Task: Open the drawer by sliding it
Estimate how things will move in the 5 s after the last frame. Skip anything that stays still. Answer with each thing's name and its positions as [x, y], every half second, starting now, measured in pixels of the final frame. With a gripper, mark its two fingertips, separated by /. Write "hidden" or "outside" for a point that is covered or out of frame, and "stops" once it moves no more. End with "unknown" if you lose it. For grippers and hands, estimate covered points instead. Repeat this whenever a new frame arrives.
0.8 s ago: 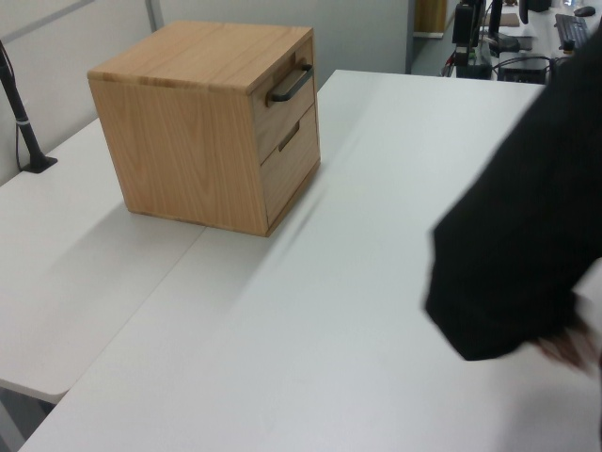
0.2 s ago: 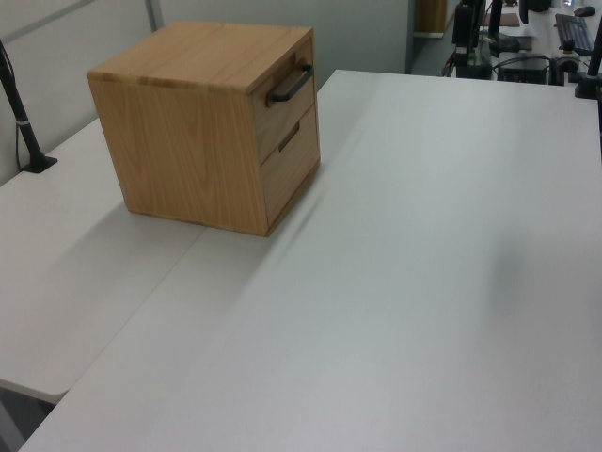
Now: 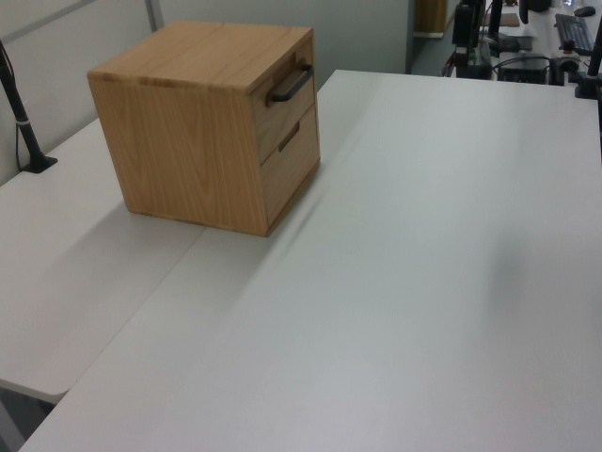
wooden drawer with black handle: [231, 100] [231, 100] [231, 100] [231, 100] [231, 100] [231, 100] [231, 100] [231, 100] [231, 100] [233, 100] [259, 104]
gripper: [470, 49]/[460, 67] [470, 49]/[460, 68] [451, 56]/[434, 70] [390, 71]/[348, 59] [321, 75]/[306, 64] [300, 74]/[287, 61] [300, 76]/[287, 63] [305, 69]/[292, 55] [309, 76]/[295, 64] [306, 83]/[300, 78] [332, 87]/[326, 82]

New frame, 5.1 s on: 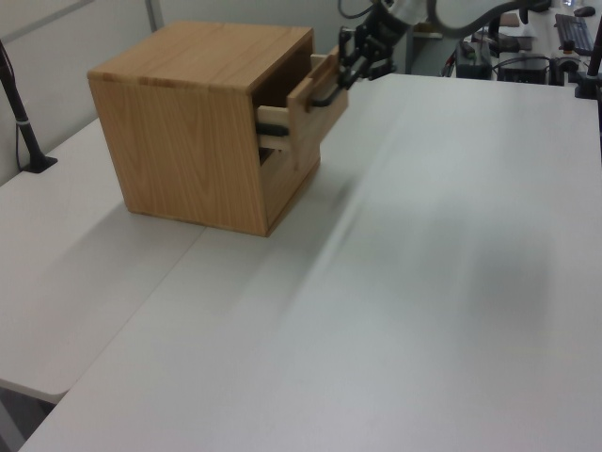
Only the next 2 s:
wooden drawer with black handle: [265, 105] [308, 110] [333, 113] [344, 115] [344, 115]
gripper: [343, 87]/[336, 83] [393, 93]/[385, 91] [428, 100]/[418, 100] [459, 81]/[423, 83] [492, 41]/[455, 50]

